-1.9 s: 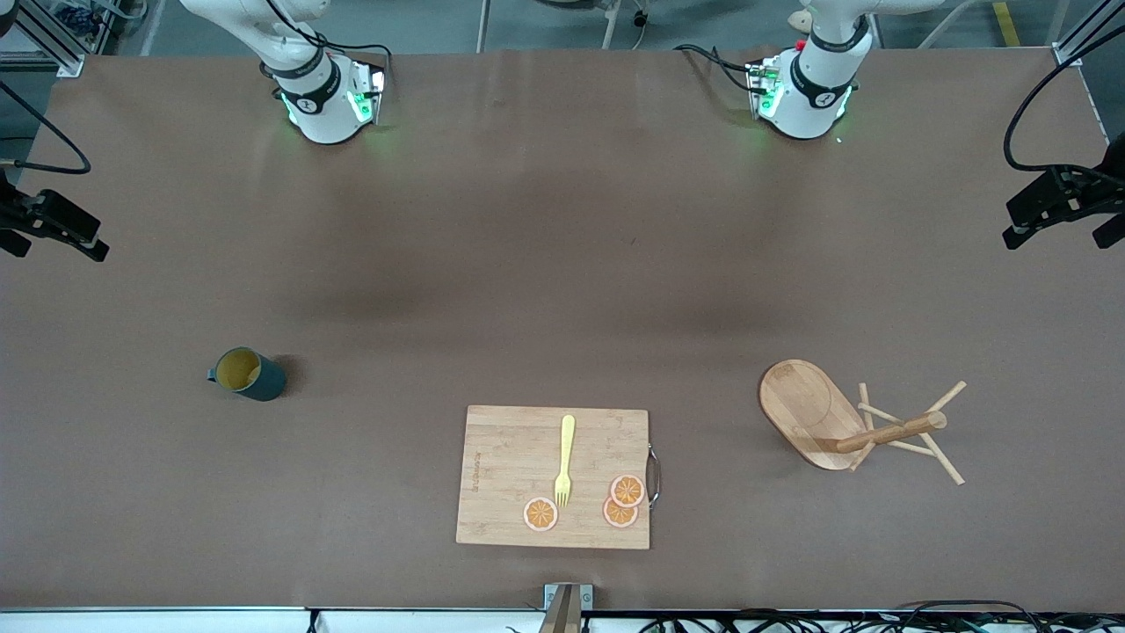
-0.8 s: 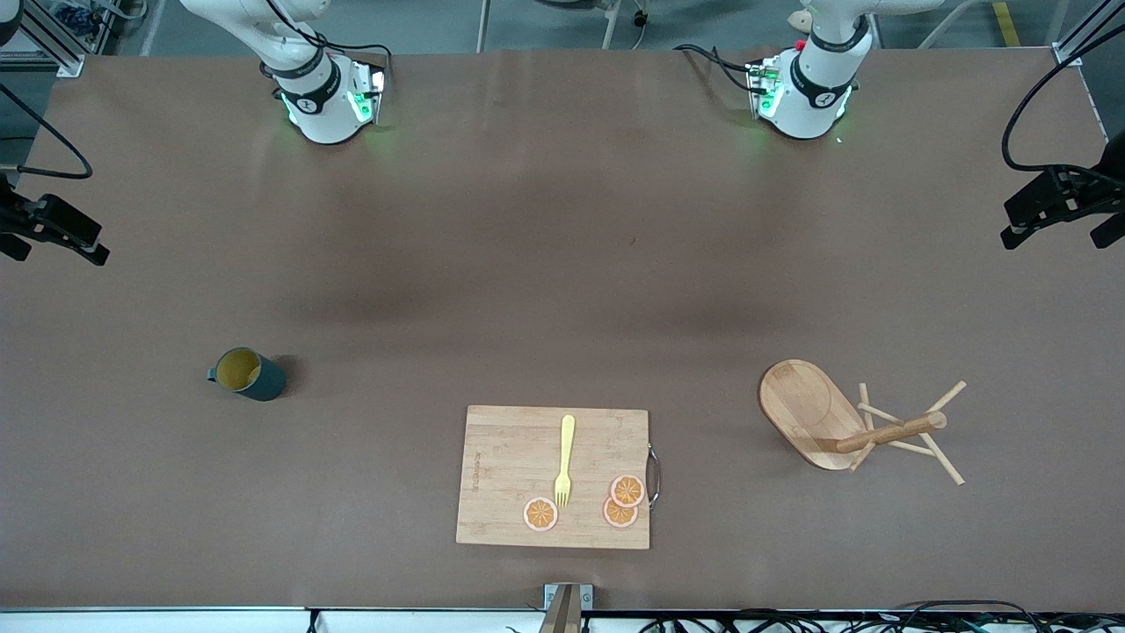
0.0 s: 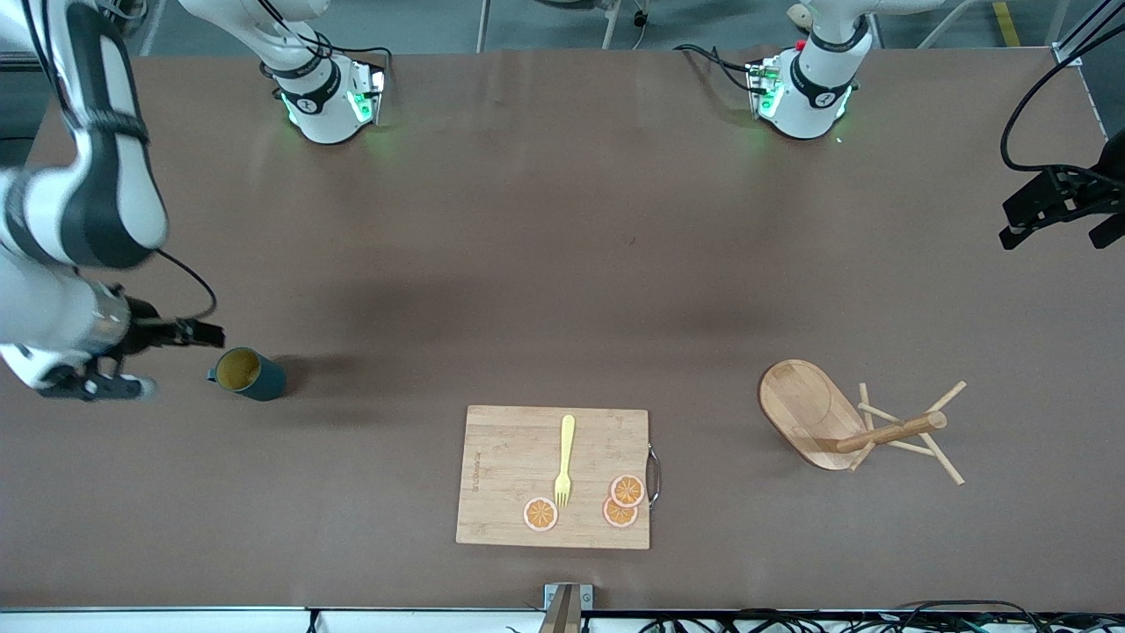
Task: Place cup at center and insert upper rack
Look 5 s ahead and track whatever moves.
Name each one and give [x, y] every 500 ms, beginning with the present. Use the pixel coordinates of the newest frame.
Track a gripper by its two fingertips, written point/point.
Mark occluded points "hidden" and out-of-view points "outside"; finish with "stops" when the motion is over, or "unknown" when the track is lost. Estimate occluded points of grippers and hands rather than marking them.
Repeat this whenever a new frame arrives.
dark teal mug: [248, 373] [248, 373] [248, 373] [249, 373] [252, 373] [272, 376] [341, 390] [451, 341] [563, 289] [581, 281] [596, 274]
robot's right gripper: [164, 341]/[220, 342] [228, 371]/[279, 369] [226, 367]/[276, 367] [237, 373]/[283, 372] [257, 366]/[281, 366] [269, 369]/[271, 369] [343, 378]/[345, 377] [492, 322]/[495, 322] [577, 271]/[580, 271] [612, 252]/[614, 252] [615, 256]/[618, 255]

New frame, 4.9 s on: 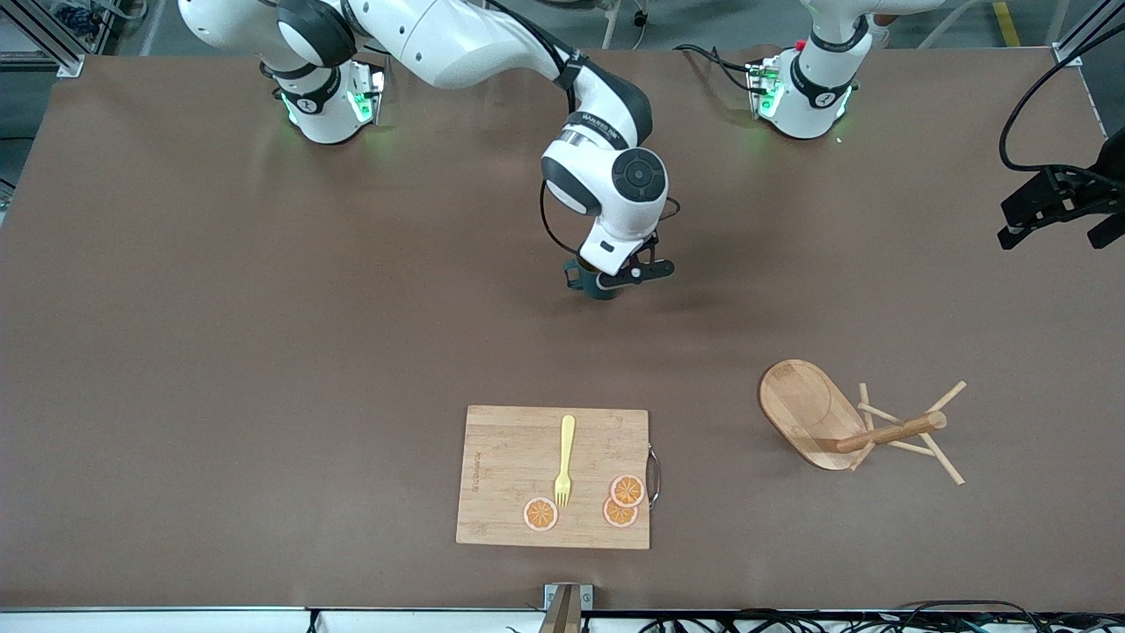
robot's left gripper: [1005, 243]/[1089, 242] [1001, 245]/[1084, 244] [986, 257]/[1065, 256] [958, 260]/[1031, 263] [822, 248]/[890, 251] [663, 249]/[725, 246] [551, 250]/[604, 235] [521, 256]/[566, 235] [517, 257]/[559, 238] [523, 253]/[564, 236] [537, 263]/[578, 246]
robot's right gripper: [616, 255]/[618, 255] [616, 255]/[618, 255] [608, 261]/[630, 257] [573, 257]/[626, 252] [340, 326]/[405, 336] [144, 367]/[208, 380] outside/[64, 335] outside/[58, 295] outside/[72, 294] [29, 283]/[104, 285] [51, 275]/[122, 276]

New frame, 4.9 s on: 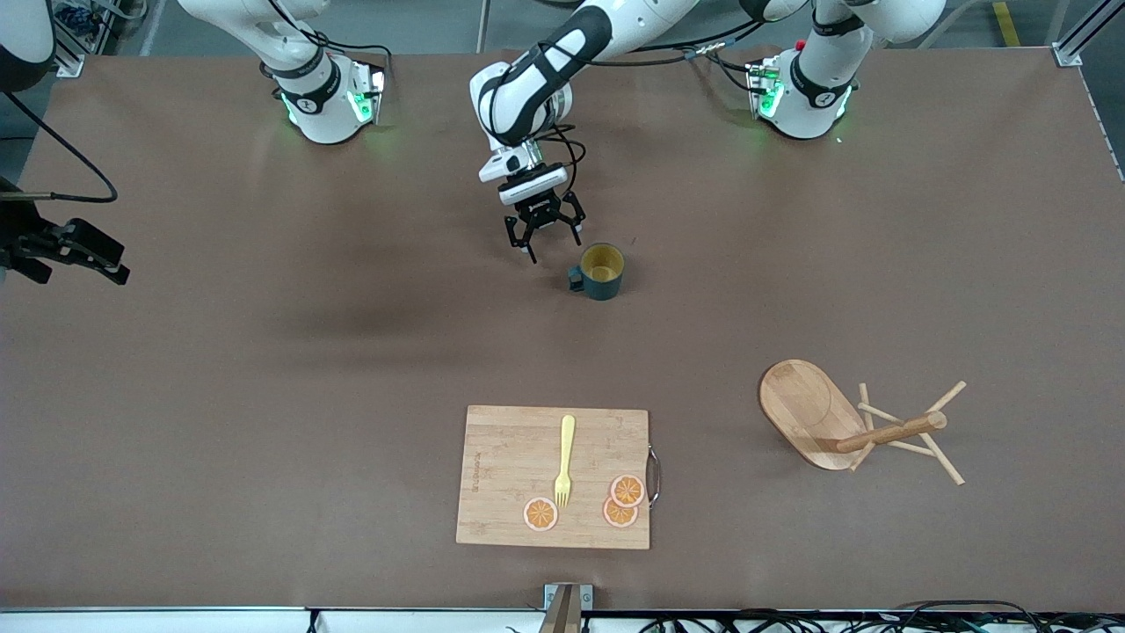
dark teal mug: [598, 273] [598, 273] [598, 273] [598, 273] [597, 273] [596, 273] [595, 273] [591, 276] [585, 281] [593, 279] [626, 285]
robot's left gripper: [537, 261]/[577, 244] [528, 270]/[570, 256] [527, 273]/[569, 260] [534, 283]/[576, 269] [537, 289]/[579, 276] [539, 292]/[572, 281] [541, 293]/[572, 283] [555, 296]/[567, 292] [557, 298]/[559, 297] [557, 297]/[559, 295] [588, 305]/[590, 303]
robot's right gripper: [49, 277]/[122, 278] [46, 273]/[118, 274] [51, 274]/[124, 275] [65, 275]/[138, 274] [69, 270]/[140, 269] stops

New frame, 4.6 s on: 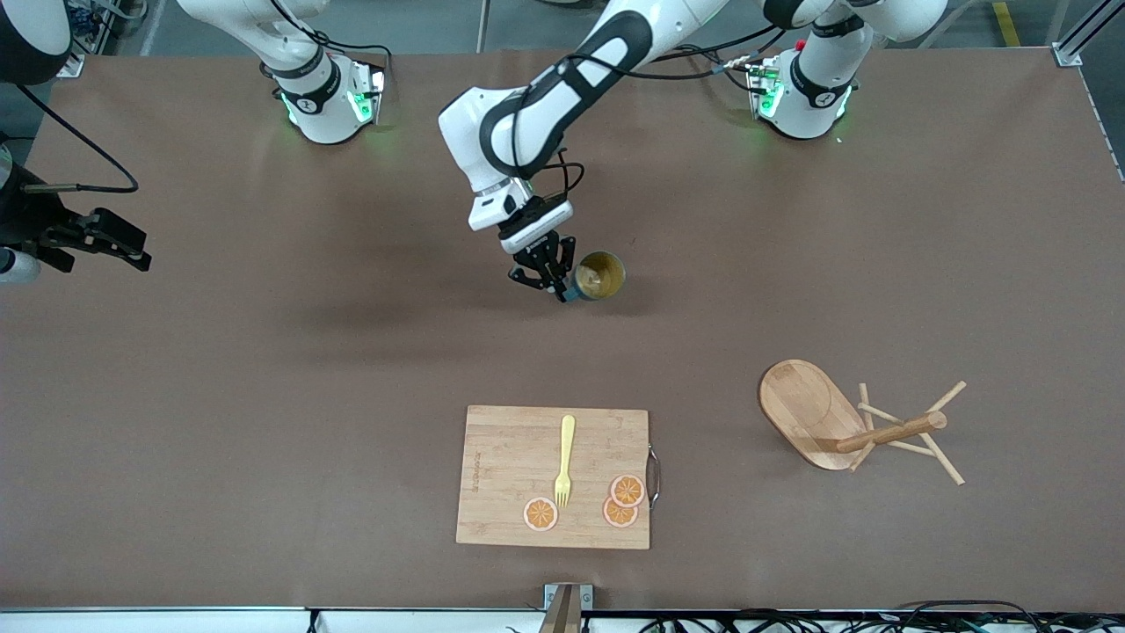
dark teal mug: [596, 278] [637, 287] [672, 294] [689, 290] [746, 308] [787, 328] [804, 353] [813, 375] [825, 385] [837, 391] [849, 396]
robot's left gripper: [563, 299]/[565, 298] [599, 310]/[601, 309] [627, 314]/[629, 312] [668, 326]/[670, 324] [729, 349]/[731, 346] [777, 363]/[778, 360] [806, 398]/[806, 395] [816, 417]/[816, 414] [832, 425]/[832, 422] [848, 430]/[848, 427] [859, 434]/[858, 431]
robot's right gripper: [73, 265]/[144, 264] [73, 265]/[144, 264] [63, 264]/[134, 264] [52, 271]/[124, 272] [37, 271]/[112, 272] [33, 269]/[109, 270] [31, 267]/[106, 269] [28, 261]/[102, 263] [38, 249]/[112, 250] [46, 241]/[119, 242] [45, 240]/[118, 242]

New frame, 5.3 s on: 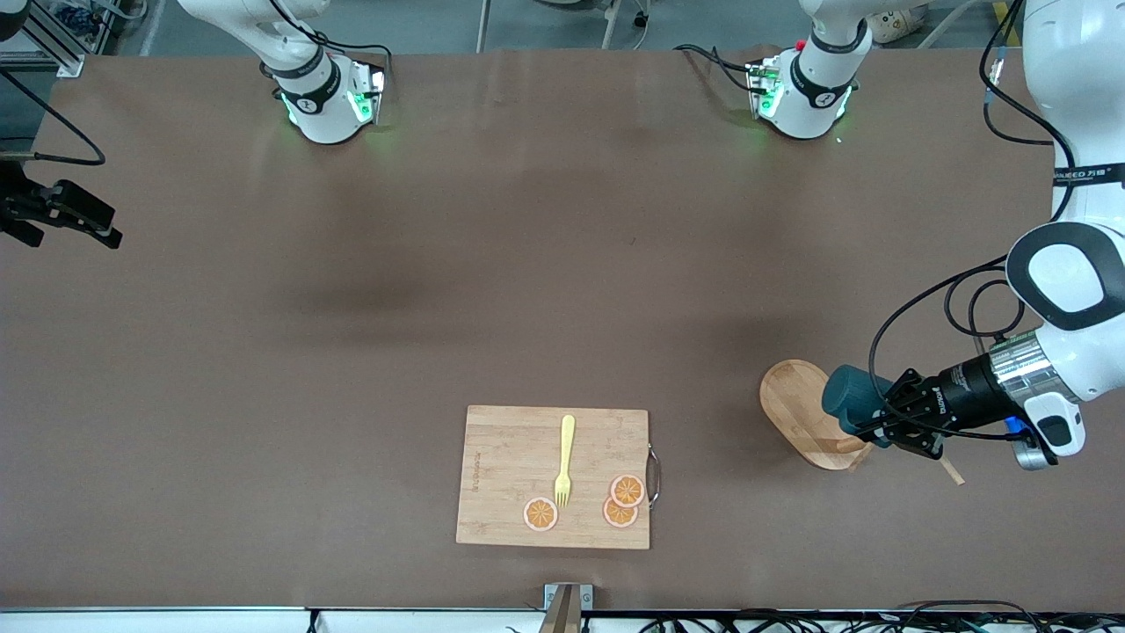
robot's left gripper: [862, 438]/[862, 435] [870, 441]/[870, 436] [880, 458]/[877, 428] [926, 469]/[928, 420] [953, 383]/[989, 348] [984, 285]/[1053, 278] [984, 242]/[1060, 247] [989, 242]/[1066, 247] [1003, 244]/[1084, 246] stops

